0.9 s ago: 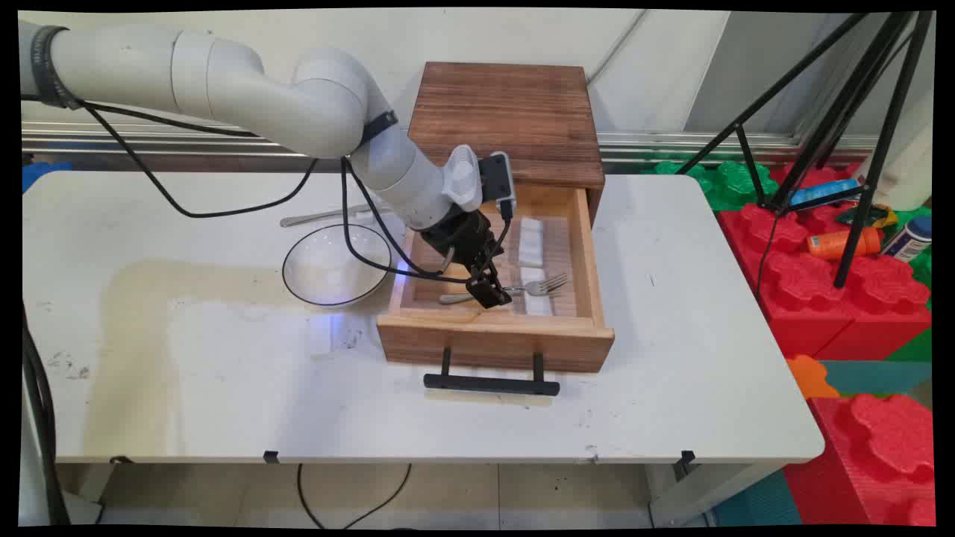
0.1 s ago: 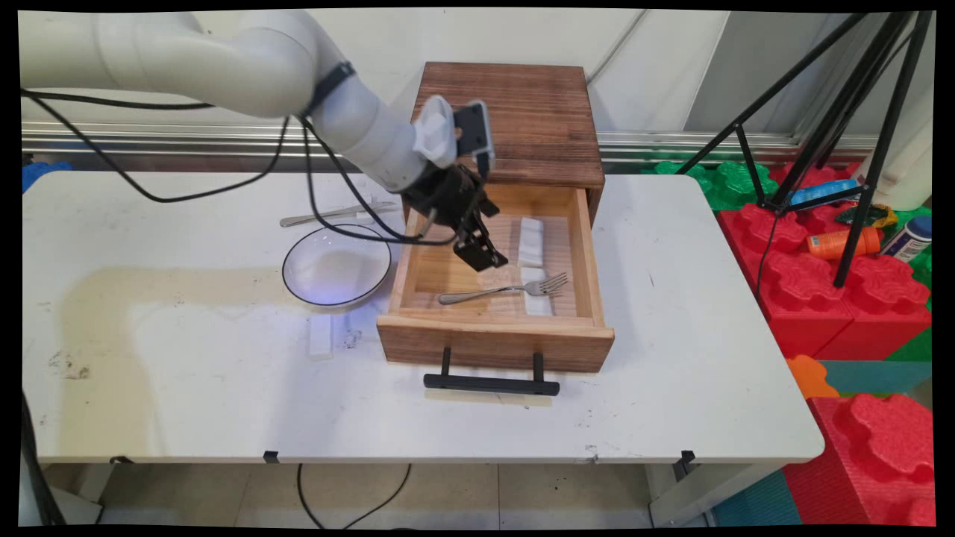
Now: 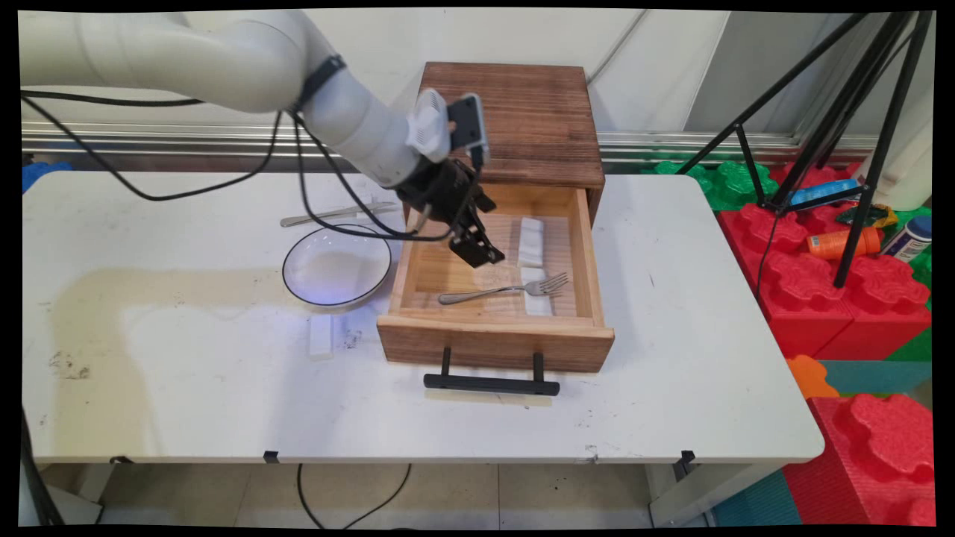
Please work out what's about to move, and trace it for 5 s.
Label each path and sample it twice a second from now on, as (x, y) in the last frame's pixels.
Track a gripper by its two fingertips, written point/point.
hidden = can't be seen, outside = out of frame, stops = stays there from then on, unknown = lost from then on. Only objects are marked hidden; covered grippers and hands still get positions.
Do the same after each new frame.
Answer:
black robot gripper: (498, 258)/(492, 206) (446, 227)/(435, 173) (366, 215)/(354, 160) (304, 216)/(291, 161) (281, 207)/(267, 152) (296, 189)/(281, 140) (304, 183)/(291, 139) (317, 193)/(306, 152) (328, 203)/(320, 166) (334, 207)/(328, 181) (340, 211)/(336, 196)

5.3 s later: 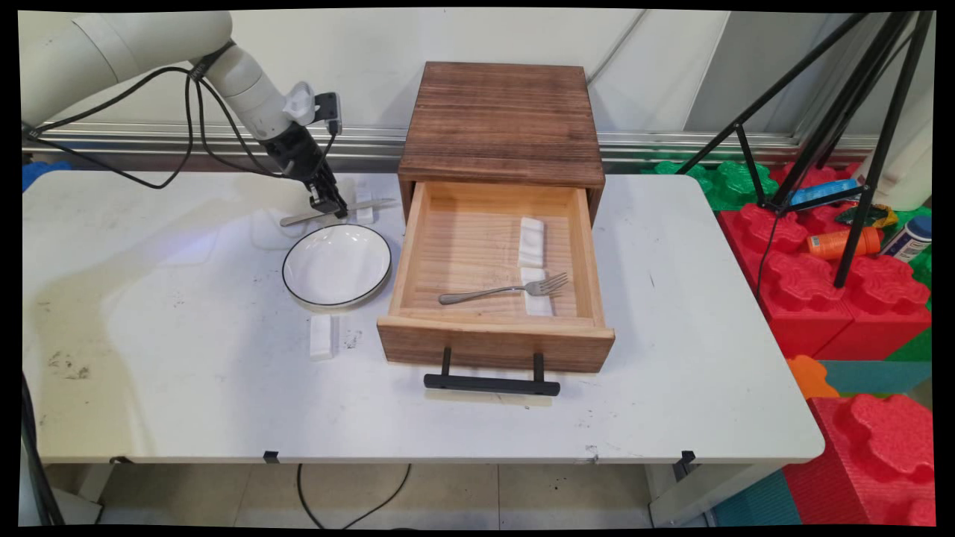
silver table knife: (337, 210) (328, 203) (313, 179) (311, 155) (334, 141) (382, 149) (434, 162) (477, 180) (501, 206) (508, 224) (506, 236)
black robot gripper: (343, 213)/(340, 204) (332, 206)/(329, 197) (318, 182)/(315, 173) (317, 158)/(314, 149) (340, 144)/(337, 135) (388, 153)/(385, 144) (440, 166)/(436, 156) (483, 185)/(480, 175) (504, 210)/(502, 201) (510, 230)/(508, 219) (510, 244)/(507, 227)

